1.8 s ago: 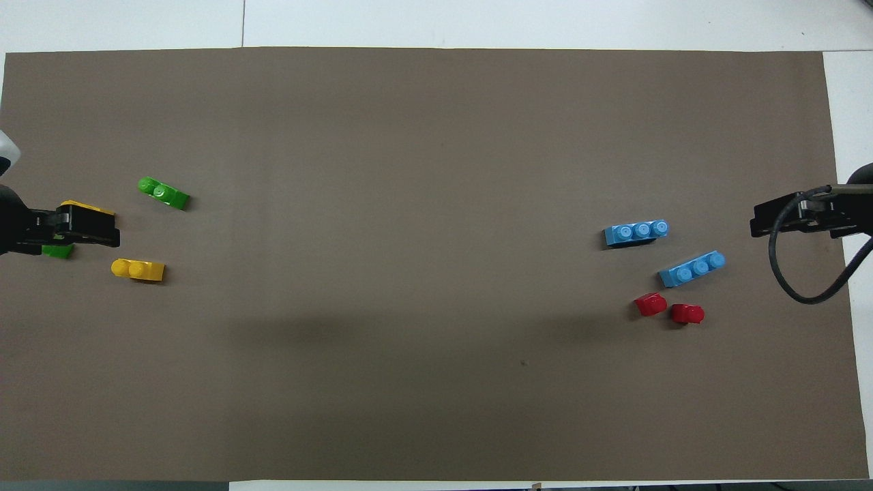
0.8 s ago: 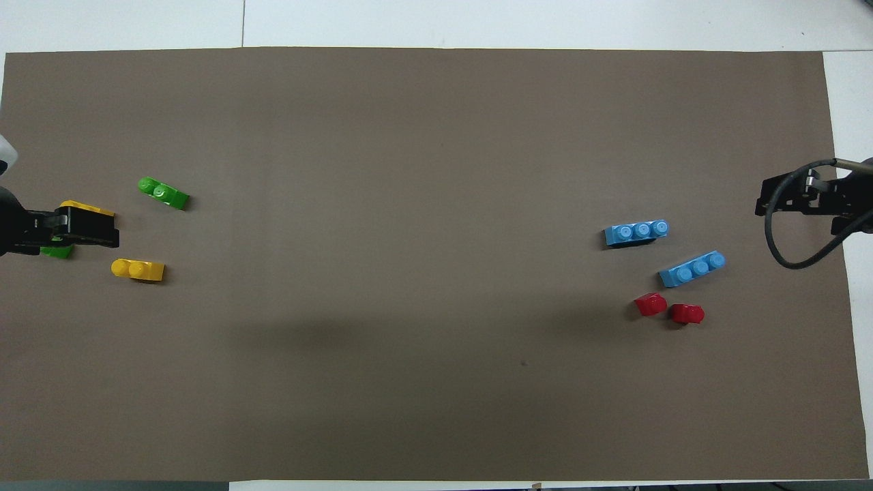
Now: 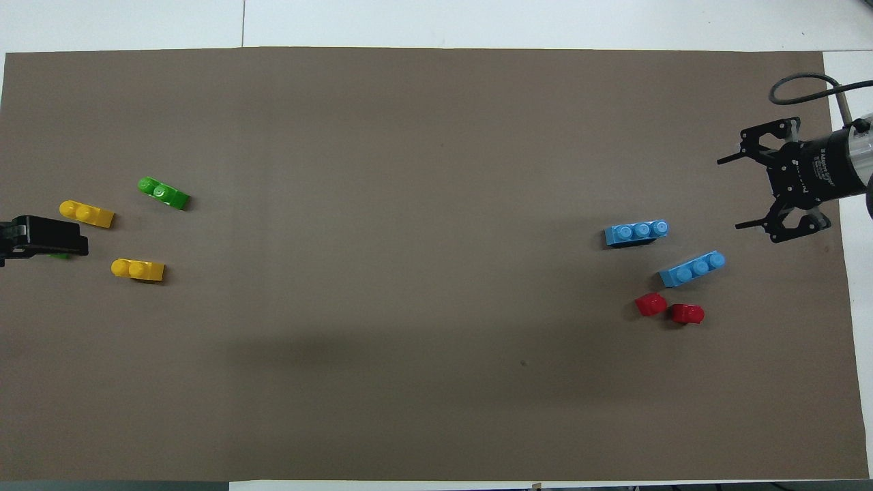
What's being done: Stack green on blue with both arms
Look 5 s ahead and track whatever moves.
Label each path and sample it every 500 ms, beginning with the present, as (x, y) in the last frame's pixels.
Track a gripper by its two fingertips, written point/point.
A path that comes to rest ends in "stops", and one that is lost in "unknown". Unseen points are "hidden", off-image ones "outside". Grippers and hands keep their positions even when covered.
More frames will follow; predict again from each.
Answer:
long blue brick: (636, 233) (636, 233) (636, 233) (636, 233) (636, 233) (637, 233) (582, 221) (511, 208) (405, 251) stops
robot's left gripper: (78, 245)/outside (90, 229)/(18, 248) (119, 188)/(62, 217) (125, 173)/(78, 209) (128, 170)/(87, 207) (140, 168)/(106, 208) (138, 156)/(116, 201) (154, 158)/(135, 201) (162, 163)/(144, 205) (163, 168)/(149, 201) (161, 171)/(154, 186)
robot's right gripper: (732, 220)/(718, 162) (699, 230)/(690, 177) (683, 247)/(675, 198) (669, 251)/(663, 203) (656, 255)/(651, 212) (650, 246)/(647, 221) (631, 220)/(627, 201) (478, 223)/(475, 204) (422, 260)/(421, 241) (419, 266)/(419, 248) (420, 266)/(420, 249)

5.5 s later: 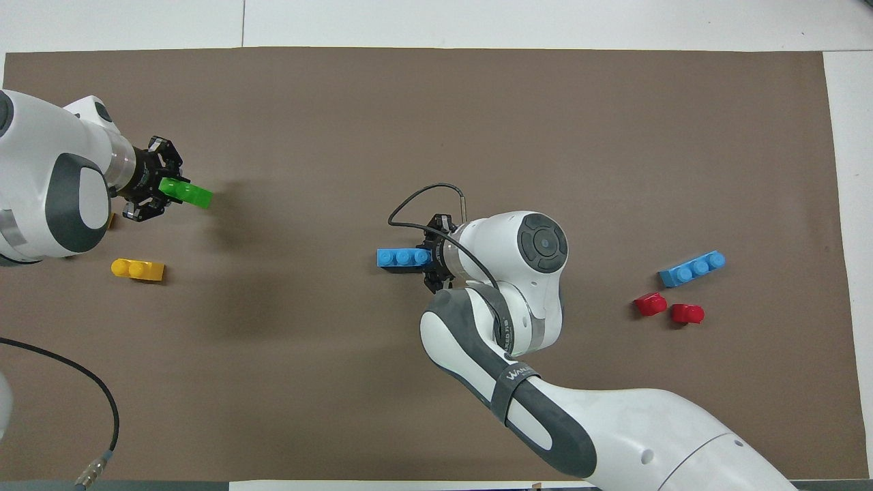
green brick: (186, 192) (300, 213) (366, 238) hidden hidden hidden hidden hidden hidden hidden (398, 250)
robot's left gripper: (187, 181)/(182, 199) (287, 203)/(289, 222) (358, 232)/(364, 249) (378, 247)/(384, 265) (373, 240)/(380, 257) (383, 249)/(389, 266) (382, 249)/(388, 267) (381, 248)/(386, 265) (383, 246)/(386, 263) (363, 212)/(370, 260) (298, 170)/(300, 223)
robot's right gripper: (420, 266)/(420, 249) (420, 266)/(420, 248) (420, 266)/(420, 248) (420, 266)/(420, 248) (420, 266)/(420, 248) (420, 266)/(420, 248) (421, 266)/(421, 248) (421, 265)/(421, 248) (422, 265)/(422, 247) (426, 263)/(427, 244) (457, 265)/(461, 219)

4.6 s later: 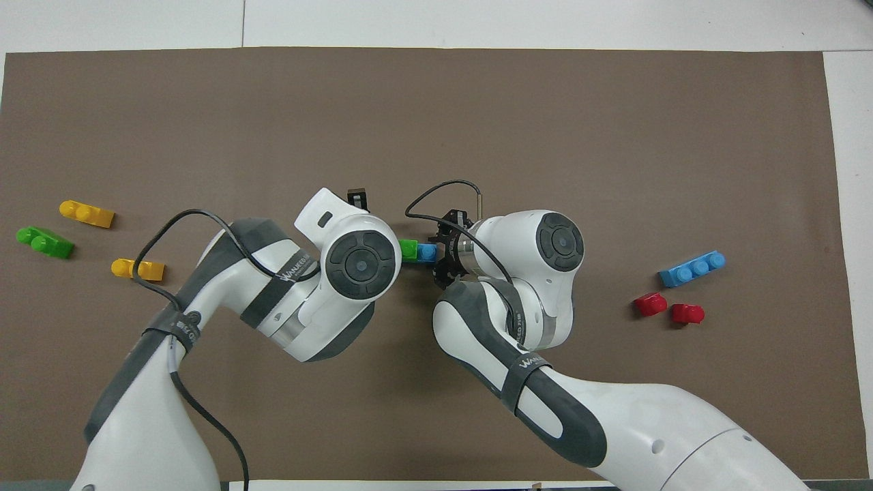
robot's left gripper: (356, 205)/(362, 255) (286, 166)/(286, 219) (218, 139)/(201, 190) (187, 136)/(146, 177) (176, 156)/(116, 178) (151, 183)/(81, 194) (141, 191)/(68, 195) (135, 202)/(62, 205) stops
robot's right gripper: (430, 265)/(431, 242) (469, 259)/(472, 213) (586, 248)/(567, 197) (735, 268)/(684, 234) (833, 272)/(761, 264) (848, 240)/(773, 235) (833, 238)/(758, 235) (832, 237)/(758, 234) (843, 225)/(766, 222) stops

